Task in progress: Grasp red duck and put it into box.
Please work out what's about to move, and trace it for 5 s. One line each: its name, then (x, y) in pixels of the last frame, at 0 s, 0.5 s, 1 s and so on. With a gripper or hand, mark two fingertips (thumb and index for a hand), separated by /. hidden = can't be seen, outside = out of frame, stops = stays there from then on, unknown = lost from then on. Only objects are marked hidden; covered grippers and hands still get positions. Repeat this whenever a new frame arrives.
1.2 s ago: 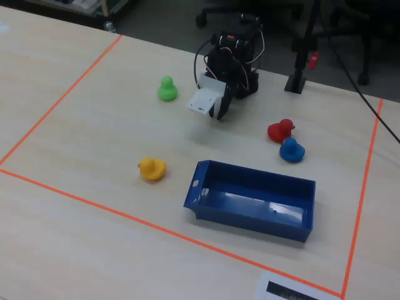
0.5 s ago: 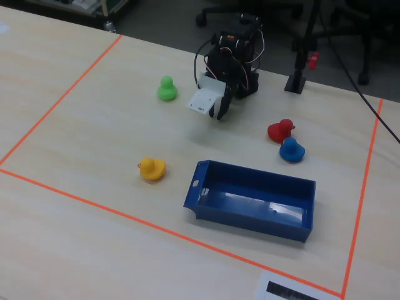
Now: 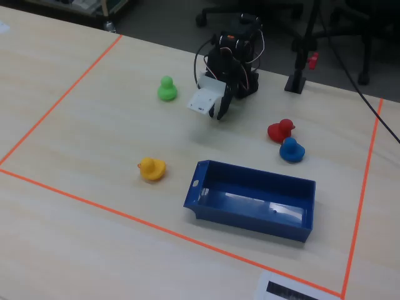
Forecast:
red rubber duck: (281, 131) (281, 131) (281, 131) (281, 131) (281, 131) (281, 131) (281, 131) (281, 131) (281, 131) (278, 128) (268, 121)
human hand: outside outside outside outside (69, 8)/(59, 9) (65, 10)/(58, 13) (62, 13)/(58, 19) (65, 13)/(61, 20) stops
gripper: (213, 119)/(215, 120) (215, 120)/(218, 121) (213, 118)/(224, 123) (228, 88)/(252, 93) (261, 103)/(287, 108) (280, 112)/(306, 115) (285, 120)/(311, 122) (280, 125)/(306, 127) (278, 128)/(304, 131) (277, 132)/(282, 132) (268, 111)/(272, 111)

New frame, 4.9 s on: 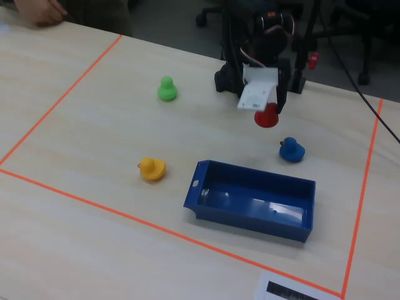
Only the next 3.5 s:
red rubber duck: (267, 115) (271, 144) (262, 186) (253, 195) (248, 201) stops
gripper: (270, 116)/(274, 116) (275, 142)/(279, 142) (266, 184)/(270, 185) (246, 186)/(265, 192) (221, 127)/(221, 127) (214, 125)/(214, 125) (217, 120)/(217, 120) (216, 120)/(218, 121)

